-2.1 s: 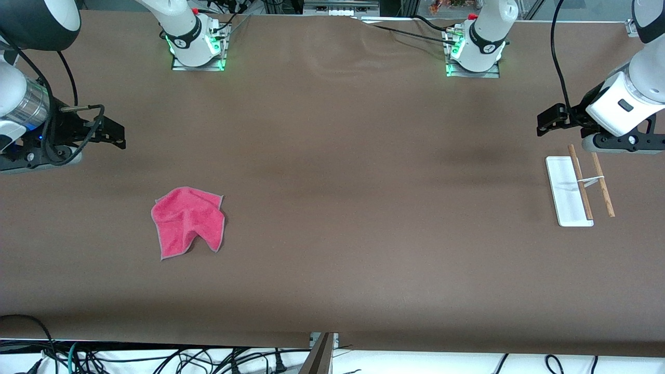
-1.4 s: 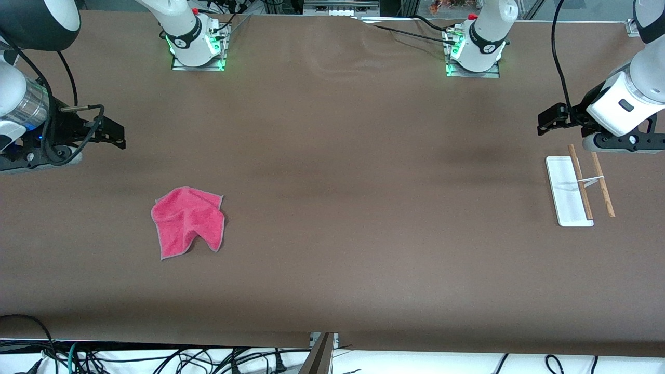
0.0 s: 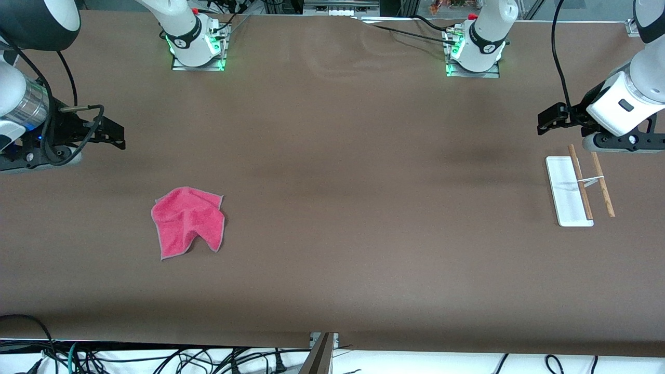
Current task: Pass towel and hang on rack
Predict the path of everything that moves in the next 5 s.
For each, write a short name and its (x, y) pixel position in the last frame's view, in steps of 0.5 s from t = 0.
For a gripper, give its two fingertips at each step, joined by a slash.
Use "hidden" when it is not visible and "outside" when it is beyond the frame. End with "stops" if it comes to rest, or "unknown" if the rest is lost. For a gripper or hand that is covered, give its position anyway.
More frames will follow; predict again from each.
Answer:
robot's right gripper: (80, 152)/(122, 146) (80, 152)/(122, 146) (80, 152)/(121, 146) (77, 148)/(119, 141) (74, 142)/(116, 136) (76, 143)/(118, 137) (134, 192)/(170, 184) (178, 228)/(209, 218) (187, 243)/(216, 233) (198, 254)/(226, 245) (202, 253)/(225, 245)

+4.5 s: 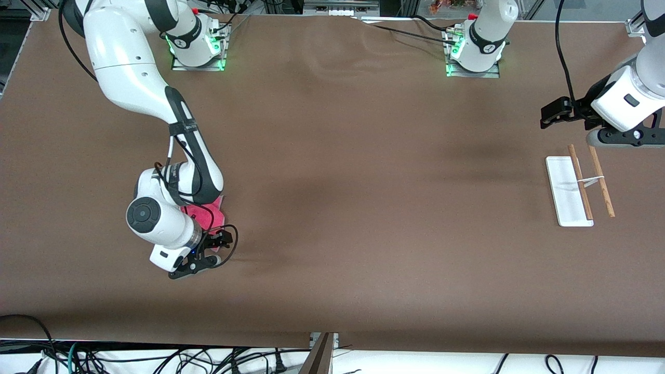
pink and grey towel: (188, 219) (188, 219) (188, 219) (188, 219) (189, 219) (198, 217) (228, 218) (269, 203) (311, 180) (349, 157) (363, 151)
robot's left gripper: (543, 124)/(583, 125) (544, 124)/(584, 125) (544, 124)/(584, 125) (543, 124)/(584, 125) (544, 125)/(585, 125) (543, 118)/(583, 119) (547, 116)/(588, 117) (541, 113)/(582, 115) (549, 118)/(591, 119) (523, 111)/(559, 117) (468, 115)/(490, 129)
robot's right gripper: (198, 254)/(226, 245) (202, 253)/(225, 245) (207, 249)/(228, 242) (212, 247)/(223, 243) (217, 243)/(217, 243) (212, 233)/(213, 233) (230, 210)/(231, 210) (265, 166)/(266, 166) (308, 148)/(308, 148) (356, 134)/(357, 134) (375, 125)/(376, 125)

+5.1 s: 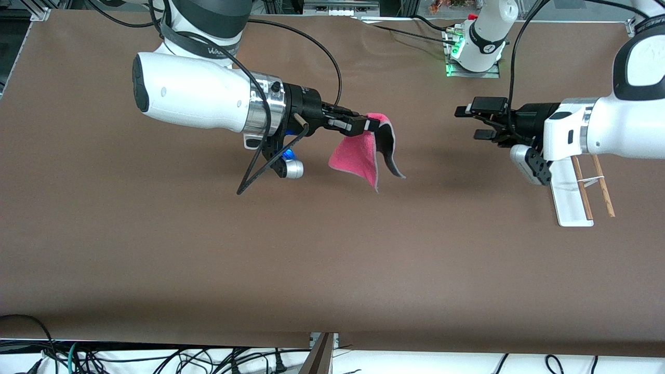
pink and grey towel: (365, 151) (370, 145) (367, 149) (366, 148) (365, 147) (372, 160) (385, 182) (413, 189) (459, 175) (506, 160) (559, 175)
robot's left gripper: (459, 112)/(477, 132) (433, 128)/(434, 158) (416, 143)/(409, 178) (408, 148)/(399, 183) (394, 157)/(392, 170) (393, 163)/(392, 164) (393, 164)/(393, 164) (394, 163)/(393, 164) (431, 150)/(431, 150) (532, 141)/(532, 141) (592, 151)/(592, 152)
robot's right gripper: (377, 125)/(377, 125) (380, 123)/(380, 123) (380, 123)/(380, 123) (380, 123)/(380, 123) (380, 123)/(380, 123) (380, 123)/(380, 123) (377, 122)/(383, 125) (359, 120)/(383, 134) (338, 135)/(365, 147) (286, 150)/(316, 154) (216, 156)/(252, 154)

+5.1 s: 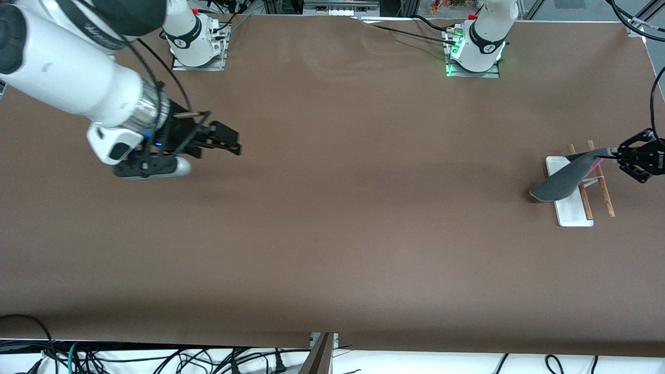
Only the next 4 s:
pink and grey towel: (566, 178) (574, 178) (582, 178) (590, 178) (586, 178) (582, 178) stops
robot's left gripper: (598, 153)/(598, 153) (635, 159)/(635, 159) (647, 175)/(648, 176) (638, 175)/(641, 181) (646, 167)/(659, 192) (655, 167)/outside (654, 174)/outside (608, 178)/(629, 208) (565, 155)/(601, 173)
robot's right gripper: (203, 155)/(239, 151) (125, 148)/(163, 142) (69, 153)/(111, 149) (61, 152)/(102, 150) (65, 152)/(106, 151) (70, 153)/(113, 151) stops

